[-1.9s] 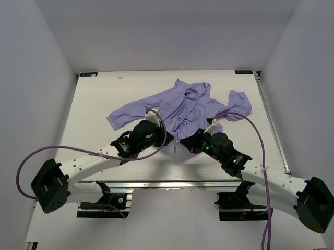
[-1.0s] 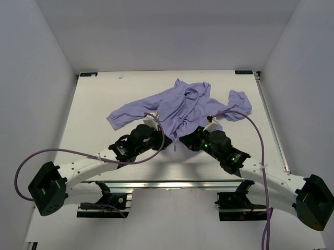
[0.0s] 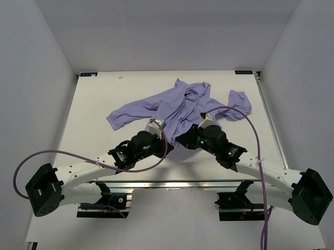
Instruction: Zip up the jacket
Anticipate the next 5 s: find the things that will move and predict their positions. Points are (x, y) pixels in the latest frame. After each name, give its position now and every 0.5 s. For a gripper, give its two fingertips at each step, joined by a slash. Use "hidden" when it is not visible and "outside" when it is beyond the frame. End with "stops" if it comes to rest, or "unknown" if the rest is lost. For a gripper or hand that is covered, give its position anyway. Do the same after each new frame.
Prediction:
robot's left gripper: (174, 147)/(174, 147) (173, 150)/(173, 150) (170, 154)/(170, 154) (170, 153)/(170, 153) (161, 150)/(175, 154) (158, 153)/(167, 151) (167, 153)/(171, 152) (168, 152)/(173, 151) (173, 149)/(175, 149) (173, 149)/(173, 149) (172, 149)/(172, 149)
robot's right gripper: (177, 138)/(177, 138) (177, 140)/(177, 140) (171, 148)/(173, 147) (171, 148)/(171, 148) (173, 149)/(173, 149) (173, 148)/(173, 148) (173, 148)/(173, 148) (173, 146)/(173, 146) (174, 146)/(174, 146) (175, 145)/(175, 145) (174, 143)/(174, 143)

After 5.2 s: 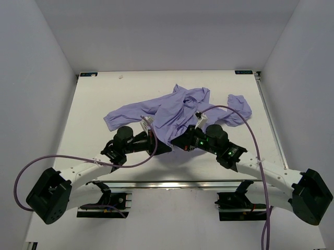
robot's left gripper: (172, 149)/(172, 149) (172, 150)/(172, 150) (174, 153)/(174, 153) (174, 151)/(174, 151) (173, 149)/(173, 149) (174, 149)/(174, 149) (172, 153)/(172, 153) (170, 156)/(170, 156) (164, 156)/(170, 156) (158, 139)/(170, 148) (158, 128)/(171, 140)
robot's right gripper: (172, 140)/(172, 140) (172, 141)/(172, 141) (175, 150)/(182, 148) (175, 164)/(185, 158) (169, 163)/(181, 158) (171, 156)/(171, 156) (173, 157)/(173, 157) (173, 152)/(173, 152) (170, 153)/(170, 153) (171, 141)/(171, 141) (170, 137)/(170, 137)

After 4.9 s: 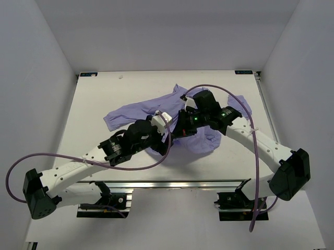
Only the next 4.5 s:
robot's left gripper: (160, 131)/(173, 142) (160, 128)/(170, 138) (166, 128)/(173, 136) (171, 134)/(171, 134) (171, 136)/(171, 136) (170, 150)/(170, 150) (175, 163)/(175, 163) (166, 174)/(177, 184) (132, 131)/(148, 127) (111, 133)/(124, 122)
robot's right gripper: (170, 137)/(170, 137) (170, 136)/(170, 136) (168, 133)/(168, 133) (169, 131)/(169, 131) (170, 130)/(170, 130) (179, 96)/(179, 96) (181, 77)/(181, 77) (188, 76)/(200, 78) (210, 119)/(224, 123) (223, 124)/(239, 130)

